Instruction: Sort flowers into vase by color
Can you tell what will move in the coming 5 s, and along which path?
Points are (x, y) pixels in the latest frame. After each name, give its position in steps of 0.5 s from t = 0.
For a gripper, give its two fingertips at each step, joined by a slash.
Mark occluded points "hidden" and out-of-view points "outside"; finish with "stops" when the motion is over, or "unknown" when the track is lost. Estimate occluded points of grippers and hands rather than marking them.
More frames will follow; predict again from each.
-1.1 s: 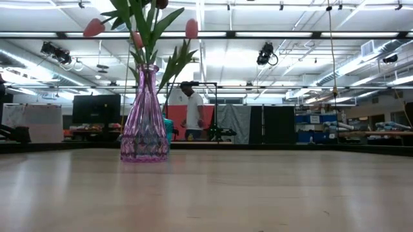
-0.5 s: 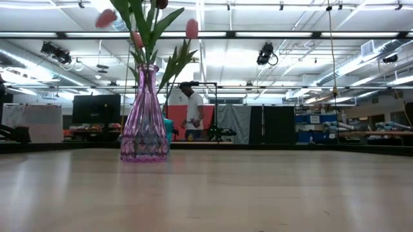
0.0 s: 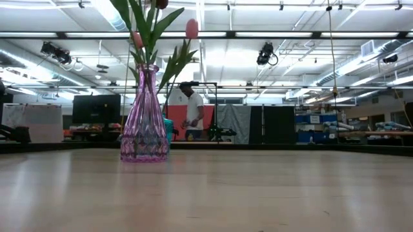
pink tulip with green stem: hidden hidden hidden hidden hidden hidden (128, 13) (132, 26) (136, 43) (139, 57) (140, 63)
robot's left gripper: outside outside outside outside outside outside outside (133, 29)/(133, 29) (143, 52)/(143, 52) (147, 71)/(147, 70) (155, 93)/(156, 93)
robot's right gripper: outside outside outside outside outside outside (218, 3)/(223, 14) (237, 2)/(243, 13) (238, 4)/(243, 14) (237, 3)/(243, 13) (235, 1)/(240, 12)

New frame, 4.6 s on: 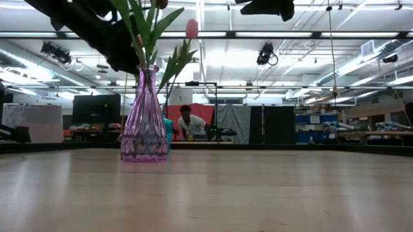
pink tulip with green stem: (139, 59) (140, 64) (141, 70) stops
robot's left gripper: (150, 75)/(150, 75) (155, 92)/(156, 92) (141, 78)/(141, 74) (124, 57)/(123, 50) (115, 40)/(112, 28) (122, 49)/(120, 37) (119, 53)/(117, 44) (118, 72)/(118, 68) stops
robot's right gripper: (236, 3)/(242, 13) (235, 0)/(240, 11) outside outside/(259, 6) (288, 18)/(289, 29) (302, 25)/(300, 35) (309, 40)/(307, 49) (309, 44)/(307, 52) stops

